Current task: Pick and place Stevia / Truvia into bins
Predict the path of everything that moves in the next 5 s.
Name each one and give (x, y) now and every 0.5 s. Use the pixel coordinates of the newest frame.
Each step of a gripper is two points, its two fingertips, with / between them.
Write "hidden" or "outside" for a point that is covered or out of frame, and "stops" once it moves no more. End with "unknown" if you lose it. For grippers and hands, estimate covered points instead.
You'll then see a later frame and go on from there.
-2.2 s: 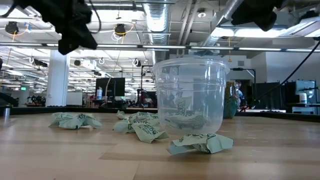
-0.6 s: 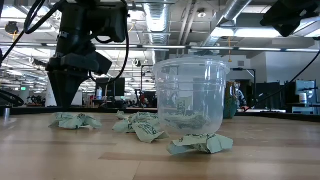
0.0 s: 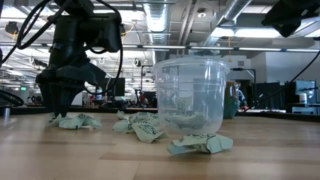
crumpled green sweetener packet: (61, 117) (60, 114) (142, 47) (183, 6) (193, 7) (196, 111) stops
crumpled green sweetener packet: (81, 122) (81, 122) (81, 122) (81, 122) (81, 122) (81, 122) (81, 122) (81, 122) (81, 121) (86, 120) (96, 118)
robot's left gripper: (54, 120)/(61, 123) (63, 121)/(64, 121) (149, 49)/(150, 48) (192, 7)/(193, 6) (195, 10)/(196, 3) (178, 35)/(180, 17) (83, 77)/(85, 71) (90, 102)/(95, 97) (76, 120)/(80, 118) (76, 125)/(79, 125) (90, 122)/(90, 122)

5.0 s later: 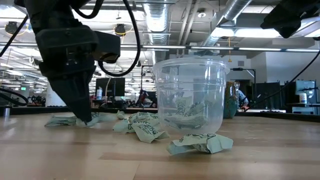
crumpled green sweetener packet: (95, 119) (130, 84) (179, 29) (184, 57) (184, 102) stops
crumpled green sweetener packet: (66, 120) (66, 120) (66, 120) (66, 120) (66, 120) (66, 120) (66, 120) (66, 120) (66, 119) (115, 89) (189, 13)
robot's left gripper: (89, 122)/(89, 122) (126, 93)/(126, 93) (184, 21)/(184, 21) (186, 40)/(186, 39) (139, 70)/(143, 64) (74, 90)/(76, 90) (66, 100)/(68, 101) (69, 127)/(74, 127) (74, 127)/(75, 128) (122, 97)/(122, 97) (204, 4)/(204, 3)

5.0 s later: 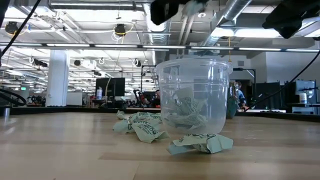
crumpled green sweetener packet: (194, 8) (195, 62) (204, 105) (205, 105) (205, 105) (205, 105) (205, 105) (205, 105) (205, 105) (205, 105) (206, 109)
crumpled green sweetener packet: hidden hidden hidden hidden hidden hidden hidden hidden (185, 87) (188, 8) (206, 113)
robot's left gripper: (204, 6)/(205, 4) (199, 34)/(200, 33) (181, 45)/(186, 36) (149, 12)/(153, 7) (121, 24)/(124, 19) (118, 30)/(120, 21) (119, 40)/(120, 33) (124, 44)/(125, 38) (124, 45)/(126, 39) (120, 56)/(122, 52) (123, 60)/(123, 56)
robot's right gripper: (267, 21)/(264, 26) (267, 21)/(264, 26) (262, 22)/(259, 26) (216, 35)/(216, 38) (191, 73)/(192, 75) (177, 99)/(178, 101) (179, 119)/(184, 119) (179, 118)/(180, 118) (178, 93)/(178, 93) (195, 16)/(195, 17) (203, 19)/(201, 22)

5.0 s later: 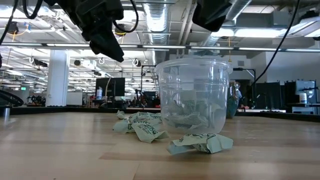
crumpled green sweetener packet: (138, 118) (138, 118) (138, 118) (137, 118) (135, 118) (143, 85) (169, 5) (174, 23) (175, 23) (187, 81) (192, 104)
robot's left gripper: (123, 60)/(123, 56) (130, 83)/(124, 80) (137, 110)/(127, 113) (137, 121)/(128, 124) (136, 121)/(133, 122) (140, 94)/(140, 93) outside (179, 19)/(179, 18) (180, 22)/(180, 21) (182, 29)/(180, 18) (142, 74)/(142, 67)
robot's right gripper: (203, 19)/(201, 22) (221, 30)/(220, 32) (251, 17)/(250, 18) (251, 13)/(251, 14) (251, 13)/(251, 14) (251, 13)/(251, 13) (249, 13)/(249, 14) (248, 13)/(248, 13) (248, 13)/(248, 13) (249, 12)/(249, 12) outside

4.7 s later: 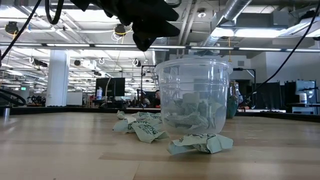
crumpled green sweetener packet: (192, 104) (192, 104) (192, 104) (192, 104) (192, 104) (192, 104) (192, 104) (191, 104) (189, 103) (187, 103) (186, 103)
crumpled green sweetener packet: (201, 143) (201, 143) (201, 143) (201, 143) (201, 143) (201, 143) (201, 144) (197, 115) (191, 68) (184, 20) (186, 27)
robot's left gripper: (179, 32)/(178, 20) (141, 89)/(142, 85) (142, 107)/(144, 105) (144, 106)/(146, 104) (145, 106)/(147, 104) stops
robot's right gripper: outside outside (251, 9)/(224, 22) (241, 79)/(190, 75) (219, 102)/(174, 91) (244, 135)/(198, 125) (213, 134)/(179, 126) (217, 154)/(184, 145) (187, 132)/(184, 131) (165, 37)/(165, 37) (187, 22)/(186, 22)

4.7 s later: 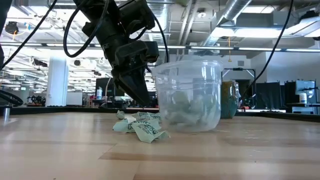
crumpled green sweetener packet: (182, 1) (189, 44) (195, 86) (199, 111) stops
crumpled green sweetener packet: (155, 120) (155, 120) (155, 120) (155, 120) (155, 120) (156, 119) (156, 84) (165, 35) (181, 46) (195, 87) (195, 87)
robot's left gripper: (146, 105)/(148, 103) (147, 105)/(149, 103) (152, 102)/(155, 99) (155, 102)/(155, 101) (154, 121)/(155, 120) (156, 122)/(156, 122) (153, 96)/(153, 96) (166, 9)/(166, 9) (175, 37)/(175, 36) (170, 49)/(170, 39) (141, 38)/(141, 29)
robot's right gripper: outside (188, 40)/(186, 41) (198, 39)/(191, 45) outside outside (233, 1)/(232, 6) (238, 7)/(237, 11) (250, 29)/(249, 33) (241, 37)/(240, 39) (241, 32)/(237, 36) (239, 50)/(232, 52)

